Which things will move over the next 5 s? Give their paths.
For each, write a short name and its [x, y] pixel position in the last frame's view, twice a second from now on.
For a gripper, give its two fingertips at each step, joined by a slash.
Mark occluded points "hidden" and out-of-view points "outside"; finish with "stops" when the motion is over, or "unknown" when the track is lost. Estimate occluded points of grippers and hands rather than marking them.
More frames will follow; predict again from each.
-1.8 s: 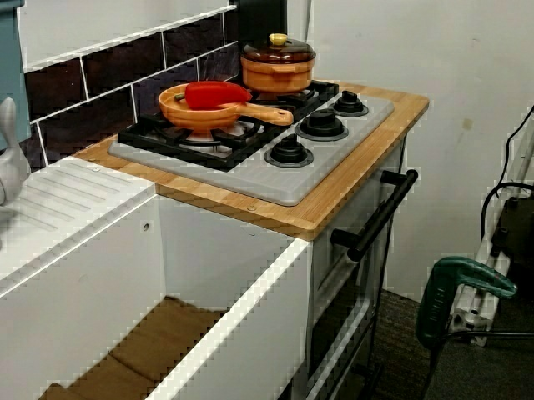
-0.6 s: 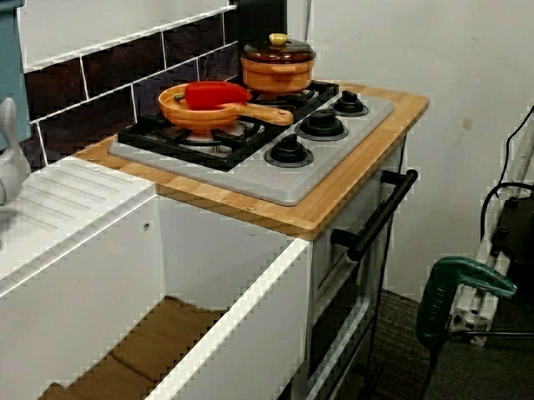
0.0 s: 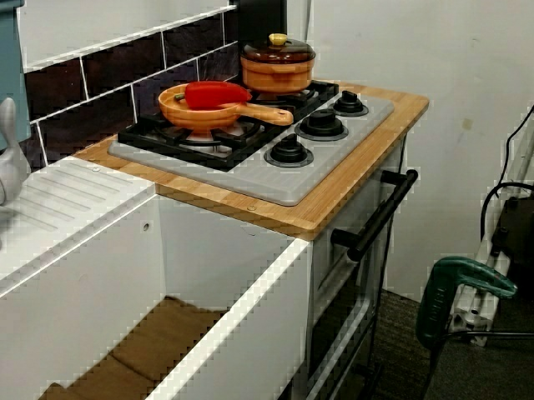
glass lid with yellow knob: [279, 50] [279, 50] [279, 50] [279, 50] [279, 50] [279, 50] [279, 50] [279, 50] [279, 50] [281, 46] [284, 38]
black robot gripper: outside outside [206, 21]/[234, 17] [236, 15]/[263, 10] [266, 10]/[291, 3] [274, 13]/[300, 7] [267, 23]/[296, 16] [263, 33]/[292, 26] [266, 41]/[292, 35] [269, 40]/[292, 35] [272, 32]/[292, 27]

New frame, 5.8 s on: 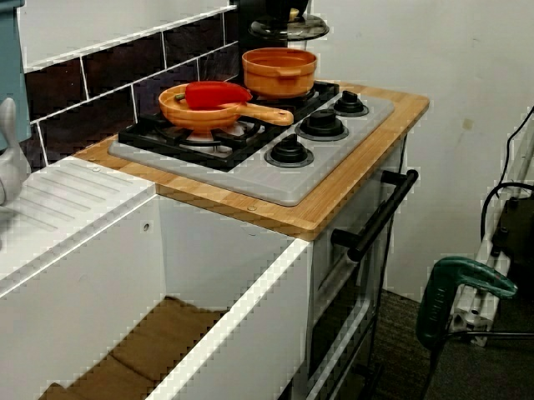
glass lid with yellow knob: [289, 27] [310, 21] [332, 45] [335, 72] [324, 89] [315, 99] [318, 100] [318, 100] [316, 100] [339, 119] [343, 129]
black robot gripper: [278, 20]/[293, 15] [301, 13]/[315, 9] [322, 36]/[338, 32] [325, 63]/[341, 59] [313, 78]/[329, 75] [302, 89]/[318, 85] [305, 90]/[321, 86] [305, 91]/[321, 86] [304, 90]/[320, 86] [292, 89]/[318, 83] [289, 87]/[316, 80]

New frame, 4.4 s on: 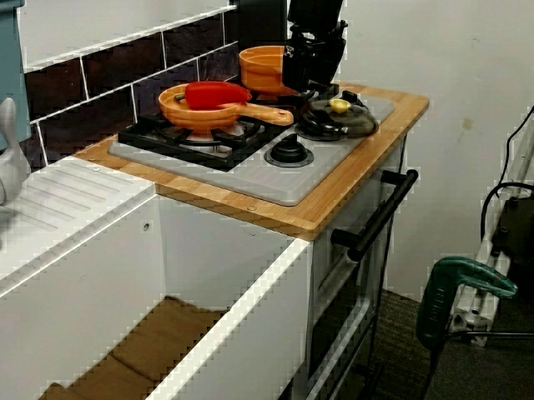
glass lid with yellow knob: [338, 118] [342, 127] [345, 133] stops
black robot gripper: [293, 89]/[319, 83] [290, 87]/[317, 81] [278, 80]/[306, 73] [255, 64]/[284, 58] [231, 49]/[262, 43] [219, 63]/[249, 57] [207, 76]/[237, 70] [201, 82]/[230, 75] [201, 87]/[231, 79] [203, 93]/[232, 84] [204, 99]/[234, 88]

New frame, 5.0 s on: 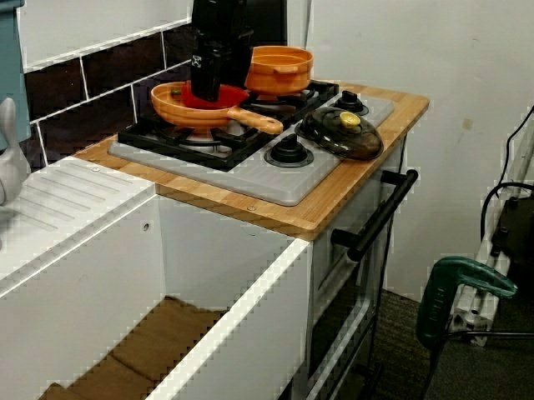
black robot gripper: [204, 99]/[234, 88] [198, 92]/[227, 81] [191, 84]/[220, 74] [186, 87]/[216, 77] [183, 97]/[212, 87] [188, 96]/[213, 86] [196, 94]/[218, 84] [205, 87]/[224, 80] [216, 66]/[235, 62] [207, 67]/[229, 62] [198, 69]/[223, 63]

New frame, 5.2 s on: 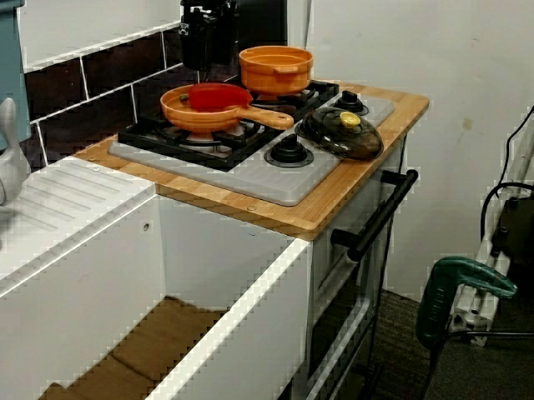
red chili pepper: [218, 95] [218, 95] [218, 96] [217, 96] [217, 96] [222, 72] [227, 47] [253, 26] [274, 27] [286, 34] [282, 42]
black robot gripper: [194, 69]/[221, 63] [195, 81]/[224, 73] [197, 92]/[227, 83] [198, 101]/[227, 90] [199, 107]/[225, 96] [205, 84]/[230, 72] [211, 60]/[235, 48] [237, 37]/[263, 27] [259, 38]/[283, 28] [272, 44]/[295, 34] [268, 45]/[290, 38]

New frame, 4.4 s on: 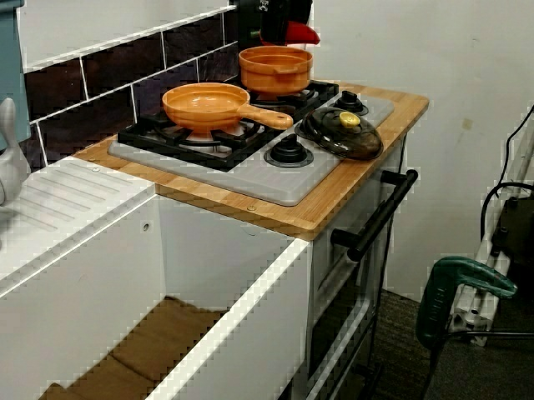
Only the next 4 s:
red chili pepper: [287, 33] [283, 40] [278, 48] [274, 54] stops
black robot gripper: [273, 43]/[295, 33] [269, 45]/[291, 37] [265, 47]/[287, 40] [267, 46]/[290, 41] [298, 34]/[321, 28] [329, 23]/[351, 15] [360, 11]/[382, 2] [370, 46]/[384, 38] [379, 81]/[386, 74]

